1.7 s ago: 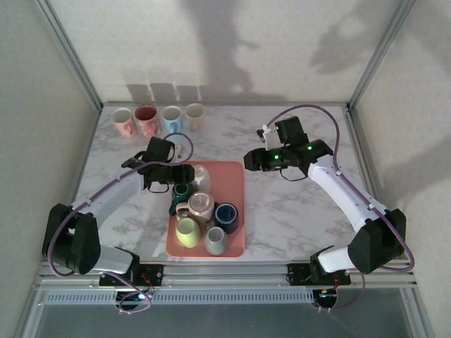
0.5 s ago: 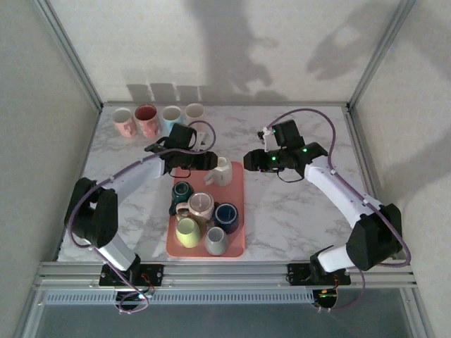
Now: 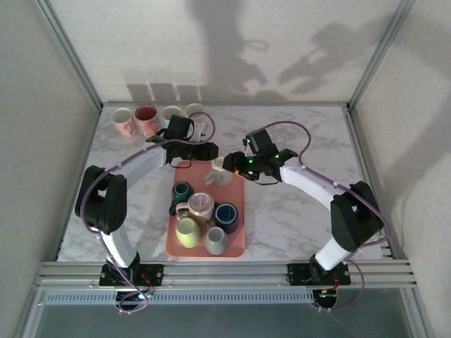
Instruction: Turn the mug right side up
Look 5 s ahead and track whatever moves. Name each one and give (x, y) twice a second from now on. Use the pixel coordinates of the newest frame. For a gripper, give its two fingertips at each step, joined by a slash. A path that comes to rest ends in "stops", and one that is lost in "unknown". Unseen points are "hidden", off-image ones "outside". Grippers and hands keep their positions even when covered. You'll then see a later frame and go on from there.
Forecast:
robot's left gripper: (208, 153)/(218, 153) (213, 155)/(221, 155) (212, 158)/(220, 158) (212, 163)/(219, 163) (199, 152)/(207, 151) (184, 157)/(192, 156) (183, 158)/(191, 157) (183, 159)/(191, 157) (183, 159)/(191, 157) (183, 157)/(190, 155) (182, 153)/(189, 151)
robot's right gripper: (225, 167)/(236, 172) (223, 168)/(233, 174) (226, 167)/(237, 173) (229, 158)/(239, 163) (230, 170)/(242, 168) (227, 183)/(237, 182) (224, 180)/(232, 179) (225, 182)/(231, 181) (225, 180)/(229, 180) (226, 182)/(229, 181) (228, 177)/(232, 177)

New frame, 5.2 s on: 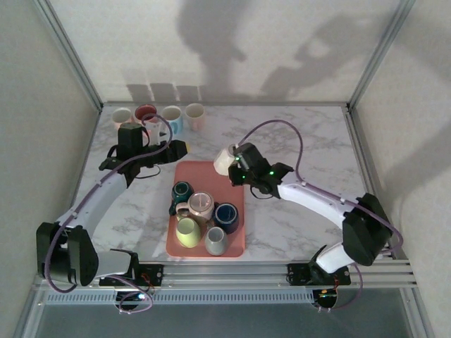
white faceted mug: (227, 161) (250, 148) (254, 135) (247, 126) (243, 119) (241, 116) (239, 116) (237, 115) (237, 115) (237, 123) (230, 123)
robot's left gripper: (181, 149)/(188, 147) (187, 147)/(193, 144) (204, 145)/(208, 142) (216, 145)/(220, 140) (225, 142)/(228, 137) (228, 138)/(230, 132) (229, 134)/(231, 130) (230, 131)/(231, 130) (230, 132)/(231, 130) (227, 137)/(228, 136) (222, 135)/(224, 135)
robot's right gripper: (233, 171)/(236, 171) (250, 159)/(252, 161) (251, 144)/(252, 146) (245, 136)/(246, 138) (241, 130)/(241, 132) (239, 128)/(239, 130) (235, 131)/(235, 132) (234, 129)/(234, 131) (234, 130)/(235, 134) (249, 140)/(257, 143) (260, 153)/(273, 153)

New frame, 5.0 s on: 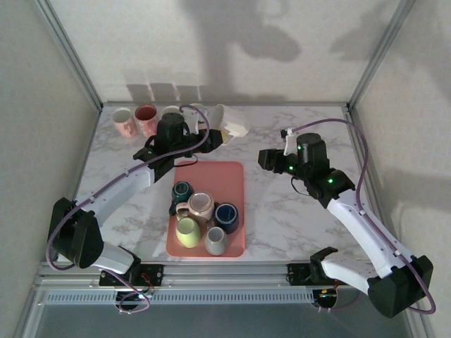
white faceted mug: (230, 123) (215, 119) (175, 123) hidden hidden hidden hidden (131, 146) stops
robot's left gripper: (221, 135)/(224, 135) (208, 132)/(212, 131) (170, 141)/(174, 141) (143, 148)/(147, 147) (133, 155)/(137, 154) (133, 157)/(136, 156) (127, 157)/(140, 153) (132, 153)/(145, 149) (159, 172)/(170, 170) (168, 183)/(178, 183) (169, 188)/(179, 188)
robot's right gripper: (260, 153)/(273, 153) (259, 155)/(273, 155) (256, 155)/(269, 155) (241, 153)/(252, 152) (237, 151)/(247, 151) (235, 150)/(245, 150) (234, 150)/(245, 150) (236, 151)/(246, 150) (235, 159)/(245, 158) stops

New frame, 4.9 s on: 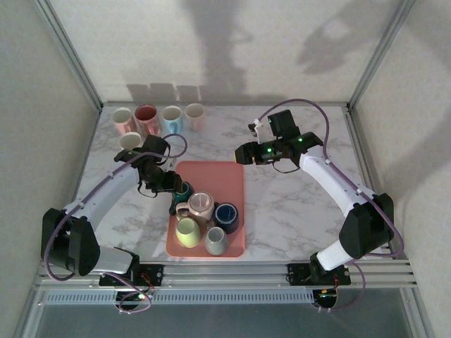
dark green mug: (182, 196) (187, 188) (195, 175) (195, 175) (195, 175) (195, 175) (195, 175) (196, 175) (197, 174) (198, 159) (199, 139)
robot's left gripper: (169, 189)/(178, 188) (175, 180)/(183, 179) (179, 164)/(190, 164) (168, 168)/(179, 174) (174, 173)/(182, 183) (179, 174)/(186, 183) (182, 178)/(187, 185) (184, 180)/(186, 183) (184, 176)/(186, 178) (186, 163)/(188, 165) (187, 148)/(190, 149)

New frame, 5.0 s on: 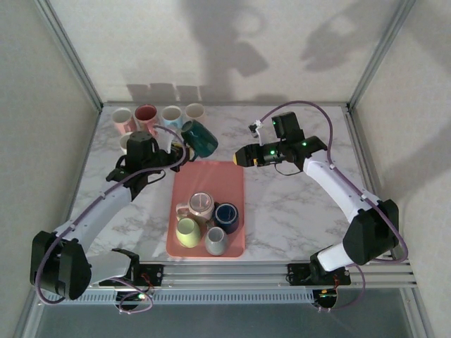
dark green mug: (199, 139) (198, 131) (197, 123) (197, 118) (197, 115) (197, 115) (196, 120) (211, 125) (225, 124) (222, 121) (223, 119)
robot's left gripper: (187, 147)/(190, 148) (186, 132)/(189, 133) (193, 134)/(194, 133) (194, 130)/(195, 129) (195, 130)/(196, 128) (195, 129)/(196, 127) (193, 134)/(197, 129) (182, 139)/(190, 136) (170, 142)/(182, 141) (164, 145)/(177, 145) (166, 147)/(178, 148)
robot's right gripper: (234, 160)/(243, 159) (226, 151)/(230, 153) (219, 136)/(222, 141) (208, 135)/(210, 142) (203, 133)/(204, 138) (202, 133)/(201, 135) (202, 137)/(203, 138) (217, 142)/(218, 142) (230, 141)/(233, 141) (229, 134)/(231, 134) (229, 129)/(231, 128)

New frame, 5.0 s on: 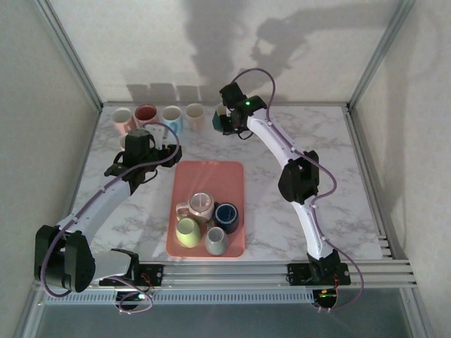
glossy pale pink mug: (199, 208) (199, 208) (199, 208) (199, 208) (199, 208) (199, 208) (198, 208) (196, 206) (195, 203) (196, 195) (196, 188)
robot's left gripper: (166, 146)/(178, 148) (167, 147)/(179, 148) (169, 148)/(180, 150) (169, 148)/(180, 150) (168, 148)/(180, 151) (169, 160)/(180, 167) (167, 172)/(178, 182) (167, 174)/(178, 184) (169, 174)/(179, 184) (170, 172)/(181, 180) (177, 178)/(189, 183)
robot's right gripper: (229, 129)/(231, 129) (228, 132)/(230, 132) (228, 131)/(230, 131) (223, 126)/(231, 125) (224, 126)/(235, 125) (223, 142)/(235, 140) (202, 201)/(211, 194) (203, 202)/(211, 193) (202, 193)/(210, 185) (200, 175)/(209, 169) (214, 160)/(226, 157)

